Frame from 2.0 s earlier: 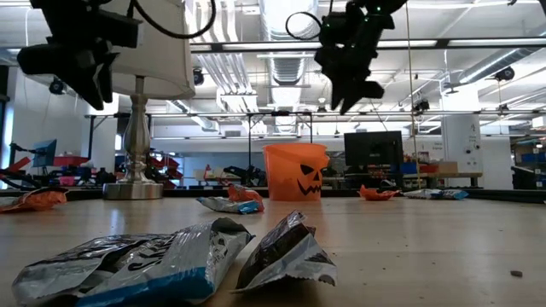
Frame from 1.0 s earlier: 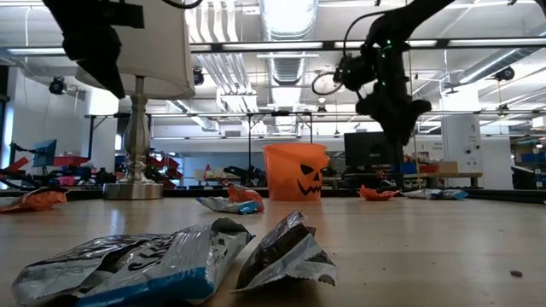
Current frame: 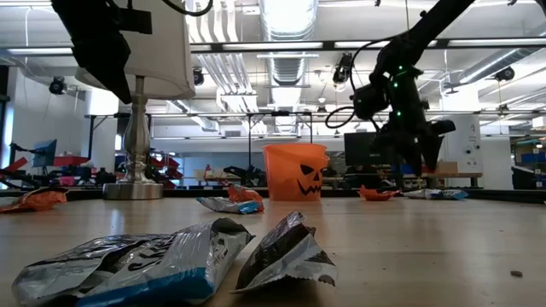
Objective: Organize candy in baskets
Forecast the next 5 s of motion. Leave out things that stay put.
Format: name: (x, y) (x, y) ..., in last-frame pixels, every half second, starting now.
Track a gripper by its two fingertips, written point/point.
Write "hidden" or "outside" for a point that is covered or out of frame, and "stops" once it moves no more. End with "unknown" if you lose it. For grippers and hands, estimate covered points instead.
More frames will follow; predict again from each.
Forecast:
brown and silver Hershey's candy: (417, 194) (417, 194) (415, 194) (415, 194) (414, 194) (412, 181) (408, 161) (401, 126) (399, 87) (454, 24) hidden
robot's right gripper: (420, 175)/(431, 171) (427, 188)/(438, 183) (417, 194)/(428, 189) (421, 198)/(432, 193) (423, 198)/(427, 196) (423, 193)/(424, 193) (421, 165)/(421, 165) (409, 127)/(409, 128) (408, 92)/(408, 92) (469, 15)/(470, 15) outside

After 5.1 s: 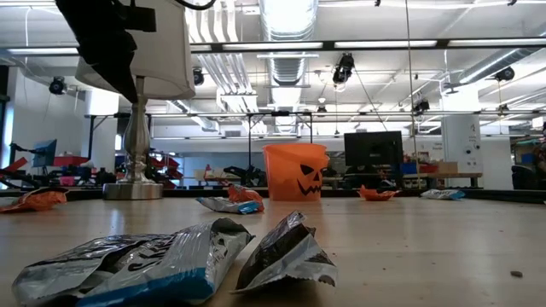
robot's right gripper: outside outside outside outside (535, 68)/outside (530, 135)/outside (539, 176)/outside outside outside outside (521, 120)/(528, 120)

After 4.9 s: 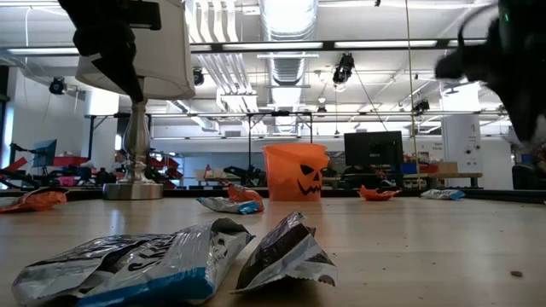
silver and blue candy packet: (532, 134) (514, 39) hidden hidden hidden hidden hidden hidden hidden hidden hidden
robot's left gripper: (141, 100)/(141, 102) (141, 100)/(141, 102) (140, 101)/(140, 102) (140, 101)/(139, 102) (140, 102)/(140, 102) (183, 76)/(188, 68) (187, 53)/(195, 36) (168, 91)/(190, 69) (180, 131)/(217, 114) (166, 133)/(216, 117) (229, 143)/(286, 123)
robot's right gripper: (538, 140)/(544, 139) (524, 36)/(530, 39) outside outside outside (476, 21)/(492, 33) (454, 31)/(465, 38) (438, 47)/(447, 49) stops

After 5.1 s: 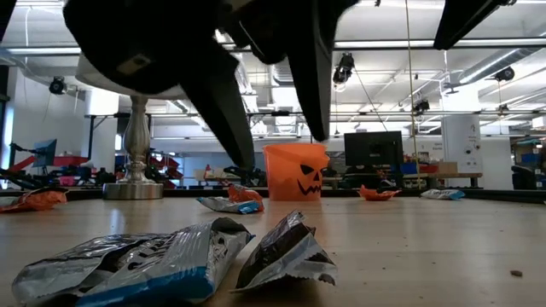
brown and silver candy packet: (285, 256) (285, 256) (263, 258) (261, 260) (186, 156) (170, 27) hidden hidden hidden hidden hidden
silver and blue Hershey's candy: (171, 265) (171, 265) (117, 268) (96, 269) (77, 265) stops
brown and silver candy packet: (81, 267) (81, 267) (37, 264) (19, 263) (13, 260) stops
robot's left gripper: (249, 153)/(309, 131) (283, 175)/(345, 150) (243, 231)/(302, 218) (262, 258)/(303, 249) (217, 195)/(218, 195) (167, 4)/(167, 4) outside outside outside outside outside
robot's right gripper: (438, 49)/(443, 50) (438, 50)/(444, 50) (439, 50)/(445, 50) (441, 50)/(446, 51) (438, 50)/(443, 50) (438, 49)/(443, 50) (437, 49)/(442, 50) (435, 49)/(440, 50) (435, 49)/(440, 50) (435, 49)/(440, 49) (398, 19)/(400, 31)

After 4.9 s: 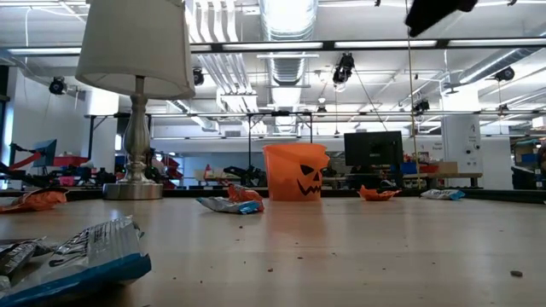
robot's left gripper: outside (16, 16)/(34, 6) (81, 41)/(91, 34) (100, 16)/(105, 7) (97, 29)/(103, 21) (104, 36)/(112, 28) (107, 38)/(115, 31) (107, 38)/(115, 31) (107, 43)/(115, 37) stops
robot's right gripper: (411, 29)/(413, 38) (346, 40)/(356, 51) (341, 94)/(356, 97) (342, 107)/(354, 109) (364, 128)/(370, 129) (365, 172)/(370, 169) (364, 183)/(369, 179) (370, 165)/(375, 162) (384, 179)/(388, 175) (382, 178)/(389, 175) (379, 189)/(386, 187)

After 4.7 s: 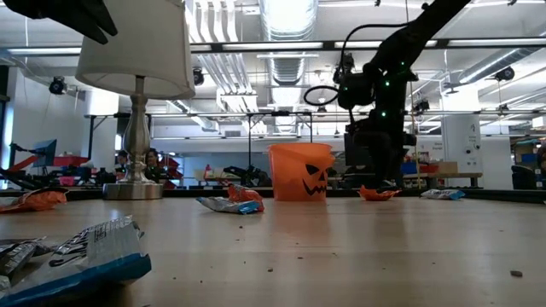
orange wrapped candy: (377, 194) (380, 194) (383, 193) (385, 191) (384, 166) (346, 136) (310, 111) hidden hidden hidden hidden
robot's left gripper: (107, 43)/(115, 36) (108, 42)/(116, 36) (110, 41)/(118, 34) (112, 40)/(119, 33) (115, 43)/(124, 38) (123, 39)/(131, 34) (125, 41)/(133, 36) (127, 43)/(135, 39) (119, 53)/(130, 49) (87, 88)/(102, 87) (64, 135)/(82, 133)
robot's right gripper: (381, 181)/(387, 179) (381, 195)/(388, 193) (385, 196)/(389, 195) (391, 196)/(391, 196) (394, 173)/(394, 173) (339, 106)/(339, 106) (309, 120)/(310, 120) (307, 123)/(309, 124) (317, 75)/(321, 78) (333, 55)/(337, 59) (339, 44)/(342, 49)

